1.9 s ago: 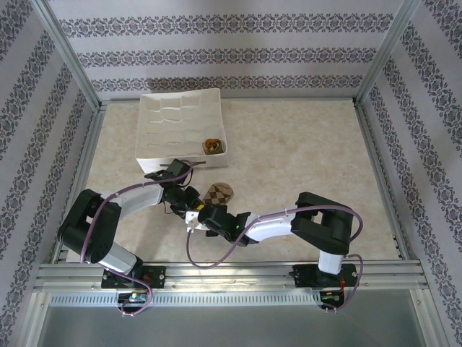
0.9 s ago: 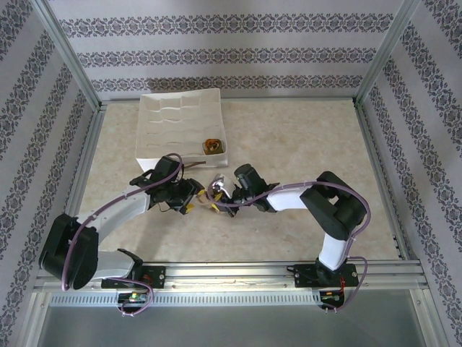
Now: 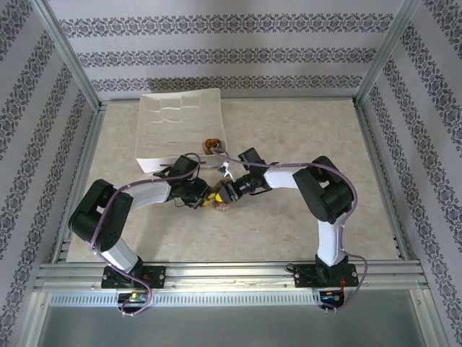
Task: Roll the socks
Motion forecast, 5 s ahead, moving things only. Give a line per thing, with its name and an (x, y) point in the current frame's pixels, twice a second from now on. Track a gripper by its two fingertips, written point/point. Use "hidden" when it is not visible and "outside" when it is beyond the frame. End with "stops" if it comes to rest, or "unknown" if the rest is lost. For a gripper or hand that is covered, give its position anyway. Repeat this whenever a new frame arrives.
robot's left gripper: (210, 200)/(213, 197) (210, 205)/(210, 205) (207, 204)/(208, 203) (196, 201)/(206, 188) (199, 203)/(208, 191) (209, 203)/(217, 192) (215, 199)/(216, 198) (212, 206)/(213, 204) (208, 203)/(212, 200) (198, 206)/(209, 192) (202, 200)/(211, 187)
robot's right gripper: (218, 199)/(218, 199) (218, 213)/(224, 199) (213, 207)/(214, 203) (216, 205)/(216, 205) (218, 201)/(218, 201) (221, 198)/(221, 198) (222, 199)/(224, 197) (216, 217)/(222, 204) (215, 202)/(216, 200) (215, 203)/(215, 203) (218, 200)/(218, 200)

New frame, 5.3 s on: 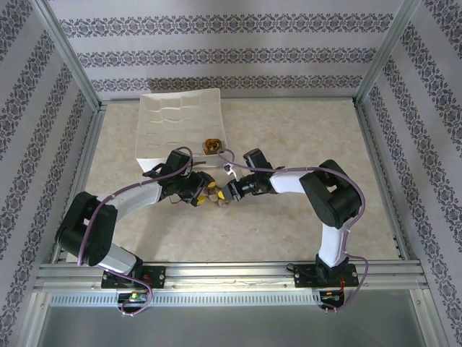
brown argyle sock: (216, 194) (219, 194) (220, 193) (218, 194) (217, 194) (216, 194) (215, 193) (216, 189) (216, 186) (203, 152) (193, 145)
robot's left gripper: (205, 197)/(213, 185) (211, 199)/(218, 188) (215, 195)/(219, 190) (211, 201)/(215, 196) (205, 203)/(214, 192) (207, 201)/(217, 189) (210, 200)/(218, 189) (211, 199)/(219, 189) (216, 191)/(218, 189) (196, 141)/(198, 139) (186, 136)/(189, 135)
robot's right gripper: (221, 195)/(221, 195) (222, 193)/(222, 193) (227, 204)/(234, 197) (215, 210)/(223, 194) (215, 201)/(216, 199) (216, 198)/(217, 196) (218, 198)/(219, 197) (218, 198)/(219, 198) (223, 196)/(227, 195) (248, 161)/(259, 155) (255, 153)/(270, 145)

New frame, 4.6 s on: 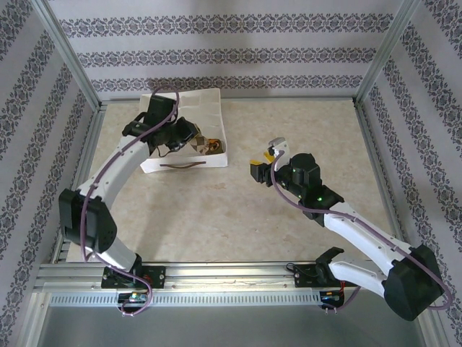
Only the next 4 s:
brown argyle sock: (200, 143) (191, 146) (192, 150) (193, 152) (193, 152) (193, 152) (193, 151) stops
robot's left gripper: (192, 137)/(195, 134) (185, 137)/(188, 136) (189, 142)/(192, 141) (185, 150)/(194, 148) (179, 144)/(194, 138) (133, 175)/(156, 159) (119, 180)/(145, 175) (130, 170)/(155, 167) (132, 161)/(157, 159)
robot's right gripper: (251, 162)/(263, 155) (257, 153)/(272, 145) (258, 157)/(274, 149) (258, 158)/(274, 149) (259, 158)/(276, 149) (313, 168)/(343, 173) (297, 170)/(322, 168) (296, 166)/(321, 165) (297, 160)/(322, 159)

